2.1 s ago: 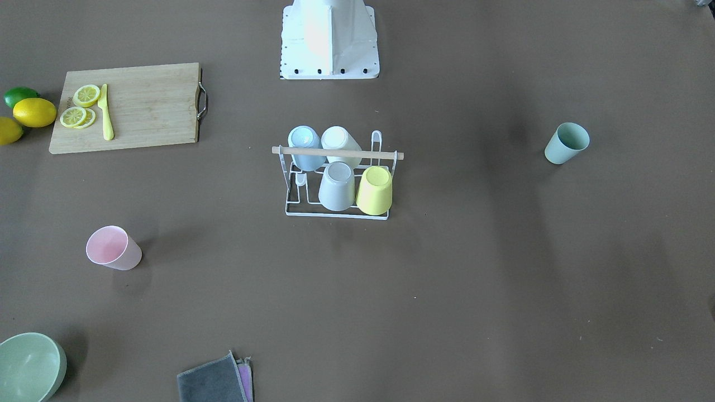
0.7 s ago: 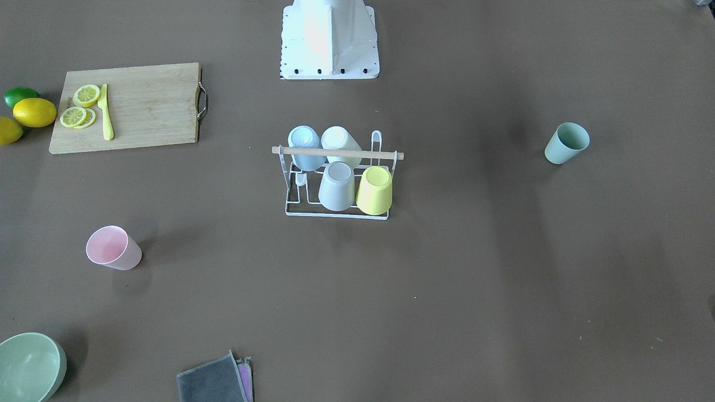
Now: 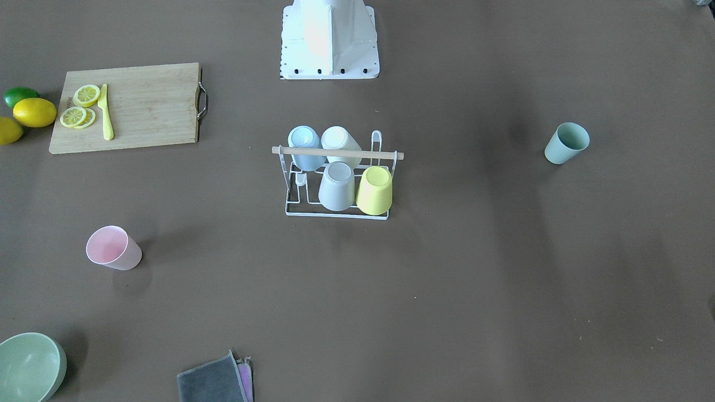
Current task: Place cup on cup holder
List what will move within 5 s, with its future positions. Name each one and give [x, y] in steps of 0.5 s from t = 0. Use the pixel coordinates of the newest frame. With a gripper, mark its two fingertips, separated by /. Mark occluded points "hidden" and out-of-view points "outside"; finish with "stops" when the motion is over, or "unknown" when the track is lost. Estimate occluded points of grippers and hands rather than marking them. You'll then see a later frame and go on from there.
robot's left gripper: outside outside outside outside outside outside outside [711, 192]/[667, 192] [685, 189]/[639, 185] [655, 186]/[612, 180] [619, 186]/[581, 180]
robot's right gripper: outside outside outside outside outside outside [22, 225]/outside [57, 258]/[1, 262] [94, 266]/[42, 273] [116, 264]/[67, 274] [114, 264]/[66, 275]

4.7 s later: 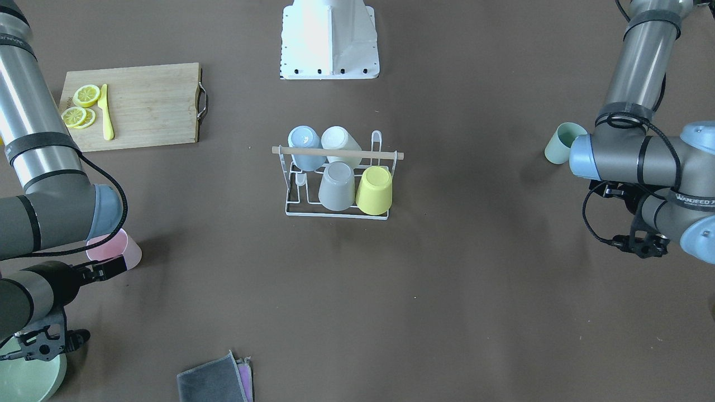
robot's left gripper: [637, 185]/[596, 179] [609, 185]/[571, 179] [587, 173]/[549, 168] [579, 165]/[542, 161] [583, 159]/[545, 153] [587, 157]/[549, 150] [587, 156]/[549, 149] [587, 157]/[550, 149] [586, 157]/[549, 149] stops
robot's right gripper: [116, 263]/[68, 273] [116, 269]/[67, 280] [120, 273]/[72, 284] [126, 271]/[79, 283] [131, 271]/[85, 283] [142, 267]/[97, 278] [151, 261]/[107, 273] [148, 260]/[105, 273] [144, 259]/[100, 273] [141, 256]/[97, 269] [145, 253]/[101, 265]

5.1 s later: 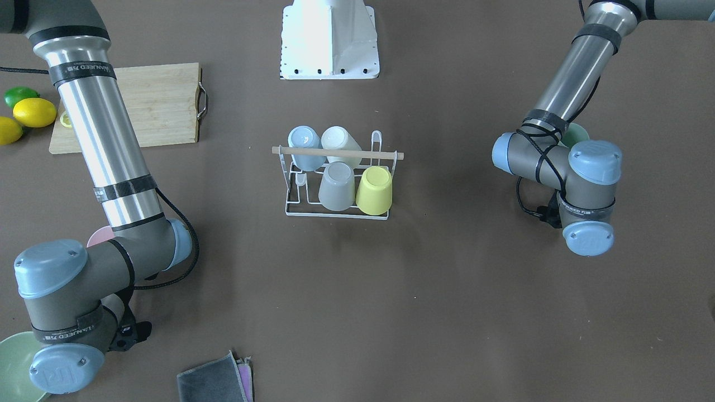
pink cup: [114, 248] [115, 248] [115, 248] [116, 246] [119, 243] [116, 243] [98, 252] [82, 260] [91, 280] [121, 270] [162, 245]
mint green cup: [566, 143] [566, 143] [566, 143] [566, 143] [566, 143] [566, 146] [563, 158] [559, 172] [553, 214] [541, 220] [526, 209]
robot's left gripper: [581, 155]/[545, 147] [582, 153]/[546, 144] [582, 152]/[547, 143] [582, 150]/[548, 142] [580, 149]/[549, 142] [577, 148]/[551, 142] [580, 154]/[553, 147] [574, 177]/[548, 165] [569, 222]/[542, 206] [554, 245]/[525, 226] [545, 238]/[512, 218]
robot's right gripper: [146, 252]/[101, 264] [145, 249]/[100, 261] [145, 246]/[101, 259] [146, 245]/[101, 257] [141, 244]/[108, 253] [140, 244]/[106, 251] [132, 246]/[97, 254] [109, 268]/[68, 279] [117, 286]/[73, 300] [178, 263]/[135, 282] [194, 234]/[156, 255]

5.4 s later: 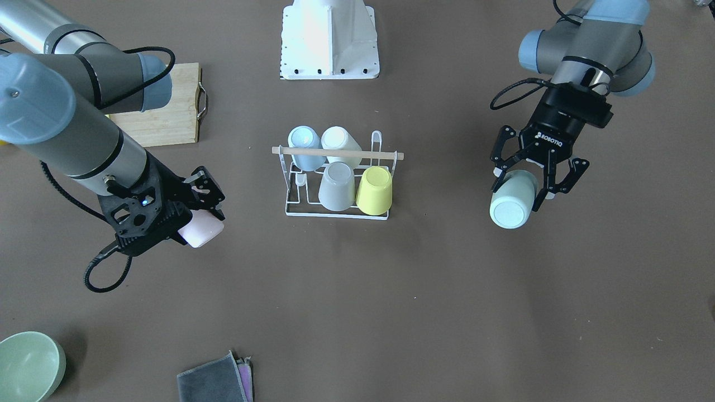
pink cup: [195, 224] [227, 219] [252, 211] [252, 199] [248, 187] [262, 186] [276, 185] [286, 187] [294, 192] [301, 195] [306, 185]
mint green cup: [514, 200] [478, 158] [441, 138] [417, 122] [398, 109] [394, 114] [390, 120] [386, 123] [382, 126] [378, 130] [376, 140]
robot's left gripper: [530, 210]/[495, 193] [499, 168]/[462, 151] [462, 143]/[427, 127] [440, 132]/[407, 121] [413, 111]/[380, 99] [401, 112]/[368, 102] [407, 122]/[373, 113] [402, 128]/[369, 119] [399, 132]/[366, 123] [395, 133]/[363, 124] [395, 134]/[360, 123]
robot's right gripper: [221, 220]/[187, 243] [254, 218]/[224, 246] [278, 209]/[254, 240] [277, 182]/[258, 216] [268, 176]/[252, 213] [282, 175]/[268, 214] [297, 174]/[284, 212] [303, 167]/[292, 204] [315, 179]/[303, 215] [320, 185]/[308, 221] [322, 174]/[311, 211]

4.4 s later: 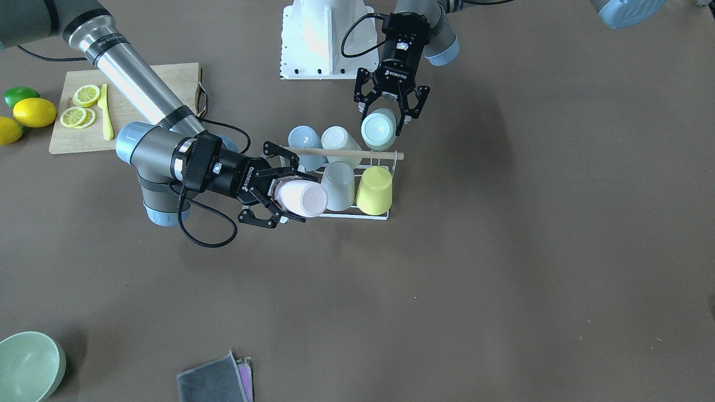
pink cup: [301, 197] [305, 186] [307, 175] [304, 165] [302, 163] [302, 165] stops
mint green cup: [379, 128] [377, 139] [375, 146] stops
robot's left gripper: [395, 133]/[363, 124] [394, 134]/[361, 124] [400, 131]/[357, 118] [402, 115]/[355, 96] [431, 131]/[379, 111] [474, 186]/[422, 170] [543, 211]/[495, 205] [607, 211]/[565, 217] [705, 193]/[668, 202] outside/[697, 178] outside/[713, 164]
robot's right gripper: [320, 186]/[307, 222] [322, 176]/[311, 213] [327, 162]/[317, 199] [322, 149]/[314, 185] [319, 151]/[310, 187] [319, 153]/[310, 189] [318, 155]/[309, 191] [318, 158]/[309, 193] [319, 160]/[310, 195] [322, 156]/[313, 191] [322, 155]/[314, 190]

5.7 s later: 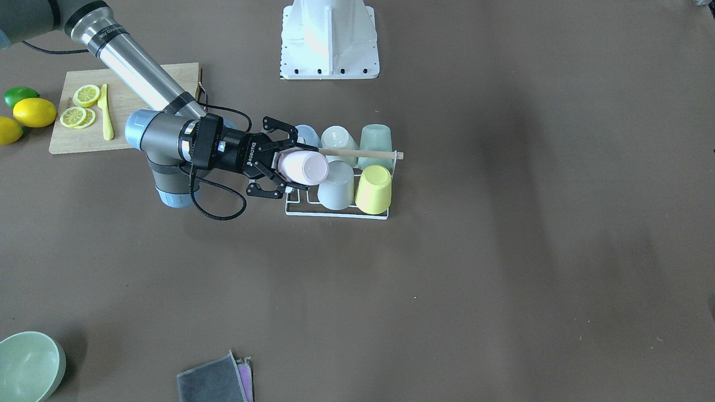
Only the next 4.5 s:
pink cup: [303, 168] [302, 173] [301, 179] [300, 184] stops
robot's right gripper: [319, 155]/[310, 190] [318, 155]/[309, 190] [316, 149]/[303, 197] [309, 153]/[294, 204] [279, 210]/[247, 267] [249, 256]/[203, 304] [188, 244]/[135, 274] [85, 219]/[23, 229] outside outside

